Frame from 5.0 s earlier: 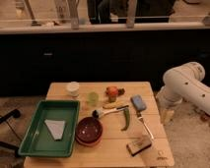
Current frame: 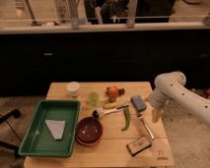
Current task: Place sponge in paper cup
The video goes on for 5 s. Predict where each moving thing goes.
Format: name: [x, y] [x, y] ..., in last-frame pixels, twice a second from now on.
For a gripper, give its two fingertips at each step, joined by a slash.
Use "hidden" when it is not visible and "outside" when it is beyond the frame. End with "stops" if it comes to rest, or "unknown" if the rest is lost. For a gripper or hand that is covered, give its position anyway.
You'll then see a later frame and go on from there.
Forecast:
robot's right gripper: [153, 122]/[143, 102] [151, 122]/[140, 103] [150, 122]/[139, 104] [150, 122]/[139, 104] [146, 118]/[141, 99] [141, 113]/[143, 97] [136, 110]/[143, 97] [134, 109]/[143, 96] [131, 107]/[142, 96] [132, 108]/[143, 98] [134, 109]/[145, 100]

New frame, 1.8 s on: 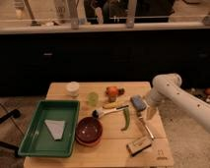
blue sponge: [138, 103] [138, 103] [138, 103] [138, 103] [138, 103] [138, 103] [138, 103] [137, 102] [134, 100] [132, 98] [129, 96]
robot's right gripper: [148, 120]/[140, 101] [143, 115]/[142, 97] [138, 112]/[144, 97] [135, 109]/[144, 96] [132, 107]/[142, 96] [131, 107]/[142, 97] [133, 109]/[144, 99] [134, 107]/[141, 101] [135, 107]/[143, 100] [136, 101]/[139, 99] [134, 97]/[137, 95]

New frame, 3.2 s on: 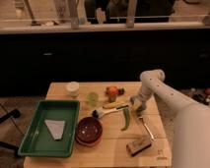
blue sponge: [138, 103] [136, 101] [133, 99] [131, 97] [128, 95] [126, 93] [123, 91] [120, 89] [118, 87] [115, 85] [113, 83]
robot's right gripper: [134, 109]/[145, 100] [135, 107]/[141, 102] [134, 104]/[140, 98] [135, 98]/[137, 97] [133, 97]/[137, 93] [129, 94]/[134, 90] [125, 94]/[132, 86] [125, 92]/[130, 86] [122, 87]/[124, 85] [118, 85]/[120, 83] [114, 83]/[116, 81]

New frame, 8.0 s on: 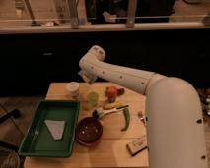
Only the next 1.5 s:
blue sponge: [87, 76] [86, 75] [84, 75] [82, 76]
robot's right gripper: [89, 76]/[89, 75] [88, 76]/[88, 75] [86, 76]/[86, 74] [84, 76]/[84, 75]

